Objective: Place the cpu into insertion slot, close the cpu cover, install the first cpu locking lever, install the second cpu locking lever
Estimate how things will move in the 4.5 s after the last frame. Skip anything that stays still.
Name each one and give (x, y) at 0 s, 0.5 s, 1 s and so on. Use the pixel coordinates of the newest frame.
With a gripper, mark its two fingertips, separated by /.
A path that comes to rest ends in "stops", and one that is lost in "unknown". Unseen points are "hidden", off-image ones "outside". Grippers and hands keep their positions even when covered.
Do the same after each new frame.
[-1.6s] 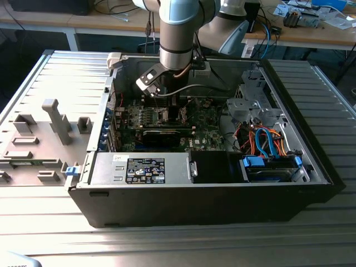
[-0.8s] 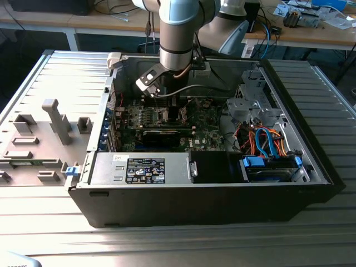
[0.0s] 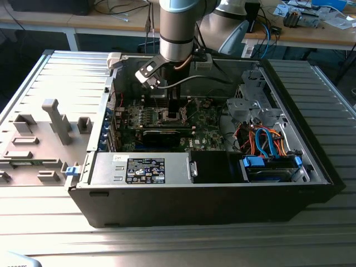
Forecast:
gripper: (172, 116)/(172, 104) (172, 115)/(172, 105) (172, 113)/(172, 109) (172, 111)/(172, 111) stops

